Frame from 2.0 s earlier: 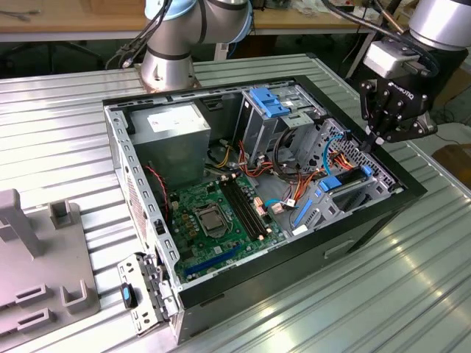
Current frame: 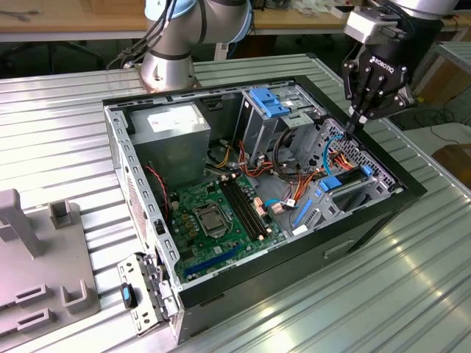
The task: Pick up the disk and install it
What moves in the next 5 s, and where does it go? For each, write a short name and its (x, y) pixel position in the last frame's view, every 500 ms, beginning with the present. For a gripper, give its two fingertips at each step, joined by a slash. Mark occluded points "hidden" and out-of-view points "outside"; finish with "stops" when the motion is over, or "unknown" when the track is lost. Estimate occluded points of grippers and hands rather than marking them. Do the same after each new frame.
gripper: (356, 129)/(356, 129) (355, 126)/(357, 128) (345, 123)/(356, 131) (346, 126)/(358, 134) (348, 126)/(357, 132) (352, 130)/(352, 131) (352, 131)/(352, 131) (350, 130)/(356, 134) (355, 133)/(362, 136) (355, 134)/(361, 138) (350, 137)/(357, 140)

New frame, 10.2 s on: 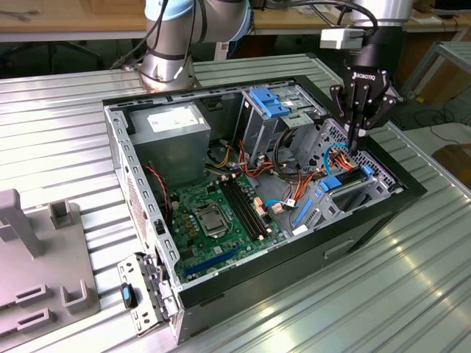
gripper: (355, 145)/(358, 146) (355, 149)/(358, 151) (351, 149)/(354, 151) (353, 155)/(355, 157) (352, 159)/(354, 161) (354, 163)/(357, 165) stops

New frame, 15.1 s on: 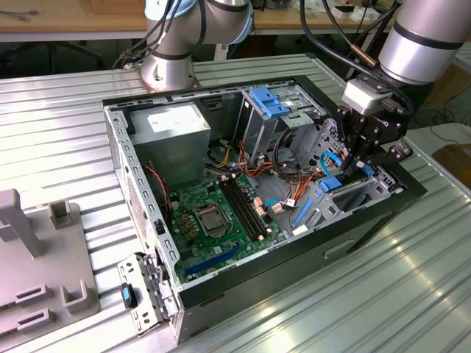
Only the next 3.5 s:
gripper: (351, 166)/(353, 169) (350, 167)/(352, 169) (349, 167)/(351, 169) (347, 169)/(350, 172) (348, 169)/(350, 172) (349, 162)/(355, 168) (356, 156)/(359, 160) (358, 158)/(358, 158)

